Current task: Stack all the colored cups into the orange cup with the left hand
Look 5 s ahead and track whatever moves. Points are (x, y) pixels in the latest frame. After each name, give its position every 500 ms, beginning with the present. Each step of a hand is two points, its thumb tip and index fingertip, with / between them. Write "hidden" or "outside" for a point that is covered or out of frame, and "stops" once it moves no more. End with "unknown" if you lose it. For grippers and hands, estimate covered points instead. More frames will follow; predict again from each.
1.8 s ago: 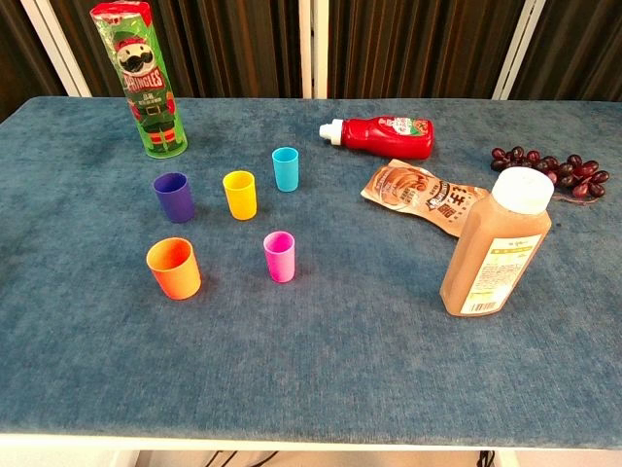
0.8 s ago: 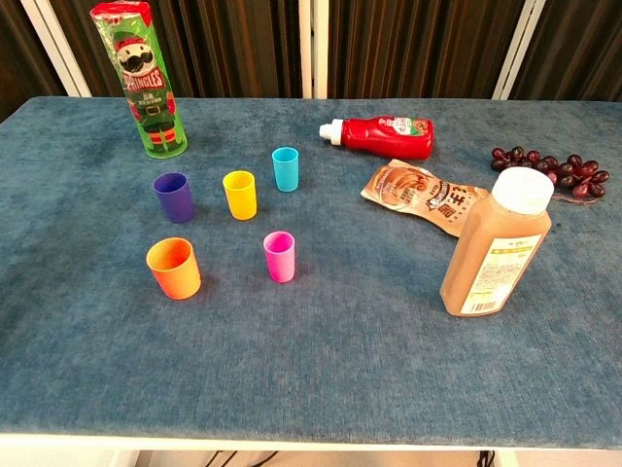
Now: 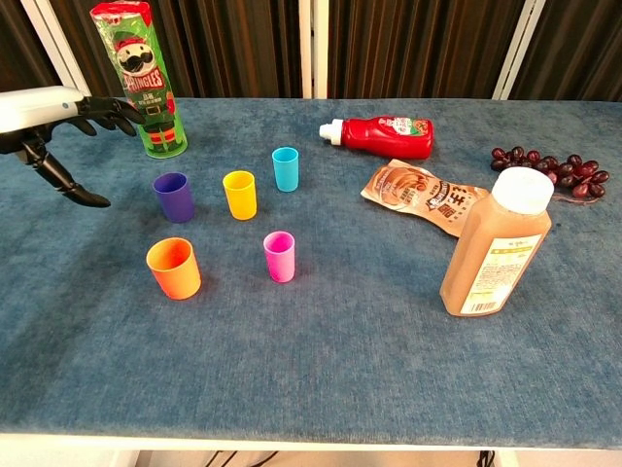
purple cup: (174, 197) (174, 197) (174, 197) (176, 193) (130, 169) (119, 212) (149, 222) (161, 233) (158, 246) (174, 266) (174, 266)
left robot hand: (109, 203)/(144, 122) (148, 205)/(174, 154) (165, 203)/(184, 169) (171, 197)/(184, 168) (123, 174)/(138, 142) (107, 220)/(128, 184) (139, 232)/(158, 196) (151, 243)/(171, 207) (150, 248)/(185, 195) (146, 223)/(182, 164) (194, 166)/(217, 121)

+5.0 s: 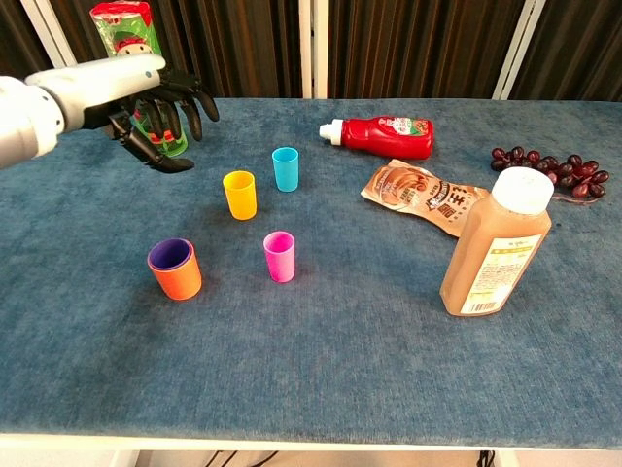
yellow cup: (240, 195) (240, 195) (241, 195) (243, 192) (219, 178) (163, 196) (150, 223) (163, 232) (168, 253) (174, 265) (174, 265)
left robot hand: (192, 164)/(216, 119) (213, 186)/(234, 147) (230, 201)/(247, 168) (242, 202)/(252, 172) (221, 187)/(229, 155) (162, 206)/(175, 172) (149, 235)/(162, 199) (163, 245)/(174, 209) (161, 238)/(186, 189) (193, 199)/(223, 144) (249, 157)/(268, 111)

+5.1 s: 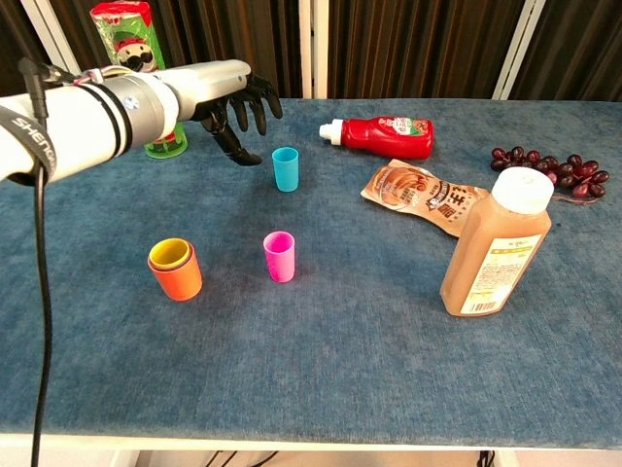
light blue cup: (286, 168) (286, 168) (286, 168) (291, 156) (261, 142) (139, 182) (129, 213) (152, 228) (172, 261) stops
left robot hand: (260, 161)/(280, 117) (283, 168)/(297, 131) (285, 176)/(295, 150) (293, 163)/(297, 137) (263, 149)/(267, 117) (137, 192)/(145, 156) (128, 224)/(134, 188) (151, 239)/(157, 204) (151, 250)/(175, 199) (164, 217)/(187, 163) (219, 237)/(243, 182)

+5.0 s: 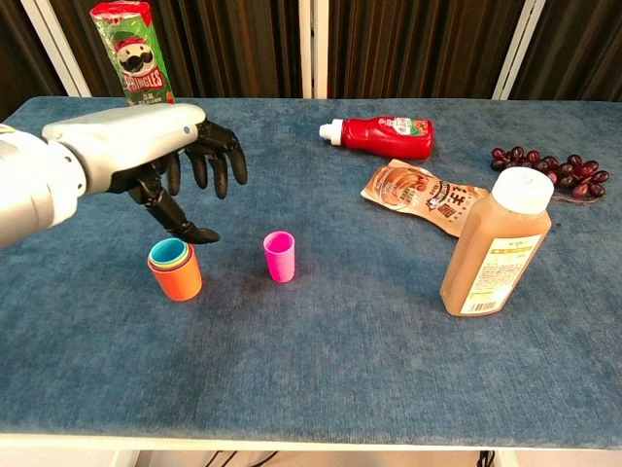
pink cup: (280, 256) (280, 256) (280, 256) (280, 256) (281, 257) (276, 259) (270, 236) (190, 204) (142, 197) (162, 220) (163, 230)
left robot hand: (219, 237)/(243, 182) (254, 253)/(276, 201) (263, 265)/(283, 217) (276, 270)/(290, 229) (291, 272)/(302, 236) (296, 268)/(299, 238) (293, 242)/(294, 213) (216, 208)/(217, 180) (170, 198)/(171, 171) (188, 222)/(189, 195) (188, 234)/(190, 208)

